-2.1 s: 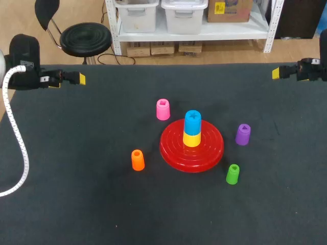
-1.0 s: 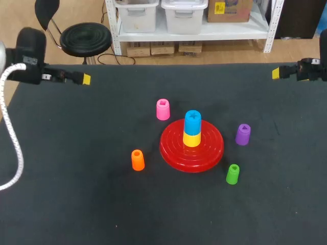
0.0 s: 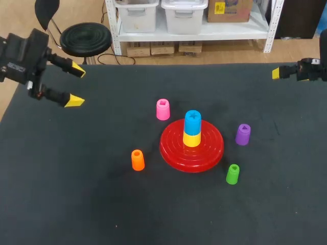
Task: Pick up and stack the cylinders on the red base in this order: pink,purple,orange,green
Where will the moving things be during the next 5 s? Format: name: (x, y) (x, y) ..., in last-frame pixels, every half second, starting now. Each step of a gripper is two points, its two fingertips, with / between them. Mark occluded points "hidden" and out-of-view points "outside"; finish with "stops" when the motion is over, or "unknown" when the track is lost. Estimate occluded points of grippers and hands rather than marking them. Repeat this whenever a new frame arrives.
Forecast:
robot's left gripper: (83, 75)/(82, 101) (87, 72)/(79, 97) (93, 82)/(82, 106) (96, 91)/(87, 116) (98, 93)/(88, 119) (98, 90)/(88, 117) stops
robot's right gripper: (274, 76)/(297, 78) (274, 76)/(297, 78) (274, 76)/(297, 78) (274, 76)/(297, 78) (274, 76)/(297, 78) (274, 76)/(297, 78) (275, 76)/(297, 76) (253, 56)/(276, 42) (233, 53)/(255, 33) (217, 65)/(232, 39) (191, 70)/(198, 43)

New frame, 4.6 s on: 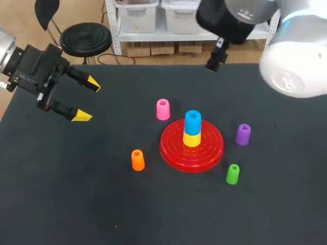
robot's right gripper: (211, 67)/(224, 40) (186, 72)/(193, 46) (171, 88)/(179, 63) (165, 109)/(170, 84) (160, 120)/(162, 95) (162, 121)/(161, 98) (160, 120)/(157, 98) (161, 118)/(157, 95) (160, 115)/(158, 92) (160, 115)/(158, 93) (164, 111)/(163, 89)

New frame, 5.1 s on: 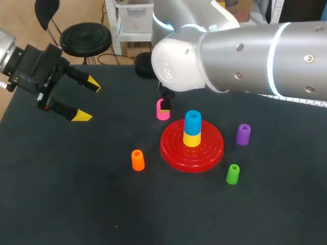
pink cylinder: (163, 110) (163, 110) (163, 110) (163, 110) (163, 110) (163, 108) (163, 107) (165, 96) (170, 79) (179, 80) (187, 91)
robot's right gripper: (164, 111)/(162, 89) (163, 115)/(161, 95) (162, 114)/(161, 95) (163, 114)/(163, 95) (164, 117)/(163, 97) (163, 115)/(162, 101) (163, 112)/(163, 104) (164, 102)/(164, 93) (169, 83)/(169, 74) (180, 83)/(180, 73) (186, 96)/(187, 85)

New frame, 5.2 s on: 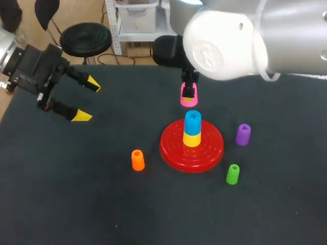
pink cylinder: (189, 95) (192, 100) (194, 104) (193, 106) (194, 107) stops
robot's right gripper: (189, 99)/(190, 88) (192, 106)/(193, 95) (193, 109)/(194, 98) (193, 110)/(195, 99) (194, 112)/(195, 101) (193, 112)/(194, 101) (193, 112)/(194, 101) stops

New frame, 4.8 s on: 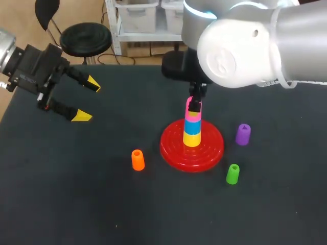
robot's right gripper: (193, 114)/(194, 104) (193, 114)/(194, 101) (200, 117)/(204, 92) (224, 131)/(233, 108) (239, 140)/(248, 118) (241, 141)/(250, 119) (239, 141)/(247, 121) (239, 143)/(248, 123) (240, 144)/(250, 124) (240, 145)/(249, 125) (241, 143)/(248, 127)

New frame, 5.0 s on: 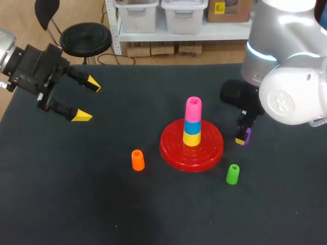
purple cylinder: (243, 134) (242, 136) (246, 122) (245, 107) (225, 87) (206, 67) (201, 78) (196, 88) (196, 93) (194, 95) (194, 96)
robot's right gripper: (241, 143)/(248, 127) (243, 138)/(246, 130) (243, 132)/(247, 124) (251, 106)/(254, 97) (241, 67)/(243, 57) (210, 67)/(210, 57) (200, 77)/(199, 69) (198, 88)/(198, 79) (198, 93)/(197, 84) stops

